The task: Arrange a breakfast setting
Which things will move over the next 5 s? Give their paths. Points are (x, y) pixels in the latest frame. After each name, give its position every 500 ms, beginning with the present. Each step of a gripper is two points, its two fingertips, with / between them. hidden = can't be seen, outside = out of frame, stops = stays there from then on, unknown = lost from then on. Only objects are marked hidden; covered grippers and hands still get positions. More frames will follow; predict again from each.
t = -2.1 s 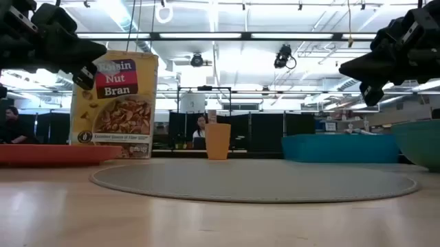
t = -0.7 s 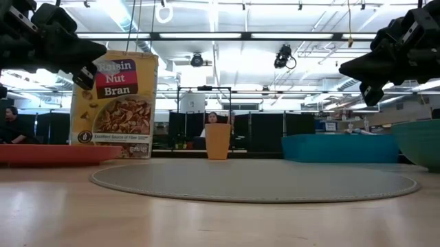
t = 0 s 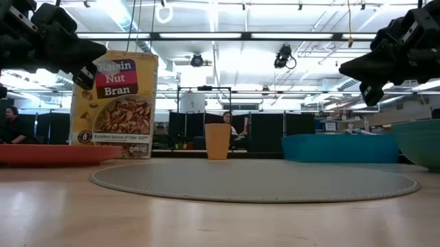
green bowl: (428, 145) (428, 145) (428, 145) (428, 145) (429, 145) (423, 139) (410, 124) (359, 110) (283, 99) (263, 109) (257, 124)
robot's right gripper: (340, 68)/(338, 71) (334, 62)/(333, 65) (323, 66)/(323, 66) (364, 71)/(364, 71) (390, 110)/(404, 113) (406, 137)/(420, 138) (406, 134)/(406, 134) (304, 42)/(305, 43) (288, 61)/(287, 61) (276, 110)/(275, 110) (271, 118)/(270, 118)

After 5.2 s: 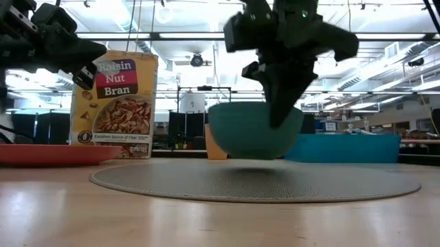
green bowl: (255, 130) (256, 137) (256, 141) stops
orange cup: (217, 141) (217, 141) (217, 141) (217, 141) (217, 141) (217, 141) (217, 141) (217, 141) (230, 119) (265, 101) (296, 110)
robot's right gripper: (275, 125)/(274, 125) (274, 119)/(266, 118) (213, 58)/(212, 55) (194, 83)/(198, 80) (205, 117)/(209, 116) (208, 130)/(212, 128) (209, 129)/(211, 128) (211, 129)/(211, 129) (220, 113)/(220, 113) (254, 68)/(254, 69) (301, 99)/(301, 99)

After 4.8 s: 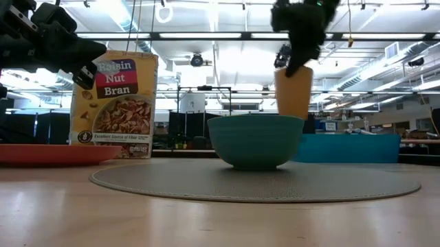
orange cup: (294, 93) (295, 129) (283, 135) (286, 135) stops
robot's left gripper: (105, 50)/(104, 50) (105, 50)/(104, 50) (105, 51)/(104, 50) (105, 51)/(104, 50) (105, 51)/(104, 50) (105, 51)/(104, 50) (105, 51)/(104, 50) (105, 30)/(104, 30) outside outside outside
robot's right gripper: (288, 77)/(288, 77) (285, 110)/(285, 110) (278, 118)/(278, 119) (278, 117)/(279, 117) (280, 117)/(281, 118) (274, 73)/(275, 77) outside/(267, 2) outside outside outside outside

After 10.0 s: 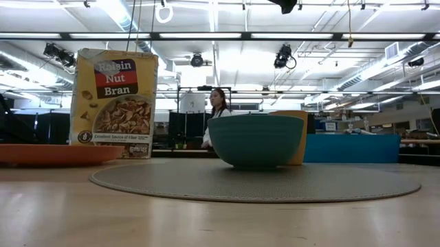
metal spoon: hidden hidden hidden hidden hidden hidden (192, 82) (193, 81) (194, 79) (195, 78) (197, 69)
robot's left gripper: outside outside outside outside outside (153, 53)/(153, 53) (159, 57)/(160, 57) (162, 56)/(163, 55) (162, 55)/(163, 55) (162, 56)/(163, 55) (160, 49)/(164, 43)
robot's right gripper: outside outside outside outside outside (181, 32)/(193, 31) (172, 74)/(184, 73) (176, 78)/(182, 78) (182, 78)/(186, 78) (182, 75)/(186, 75) (184, 72)/(185, 72)

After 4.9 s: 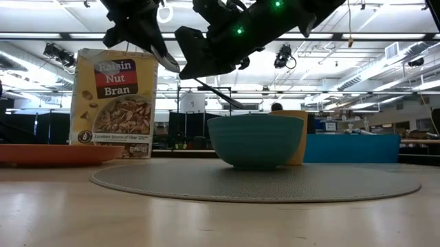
metal spoon: (195, 78) (259, 45) (358, 72) (372, 136) (366, 156) (364, 169) stops
robot's left gripper: (162, 55)/(165, 52) outside outside outside outside outside outside (101, 19)/(97, 11) (101, 36)/(98, 31) stops
robot's right gripper: (183, 75)/(184, 75) (233, 32)/(233, 33) (339, 80)/(341, 81) (367, 145)/(370, 145) (339, 161)/(342, 161) (332, 164)/(336, 163) (326, 140)/(332, 140) (282, 85)/(286, 86) (238, 103)/(238, 104) (247, 126)/(247, 126) (246, 109)/(245, 110)

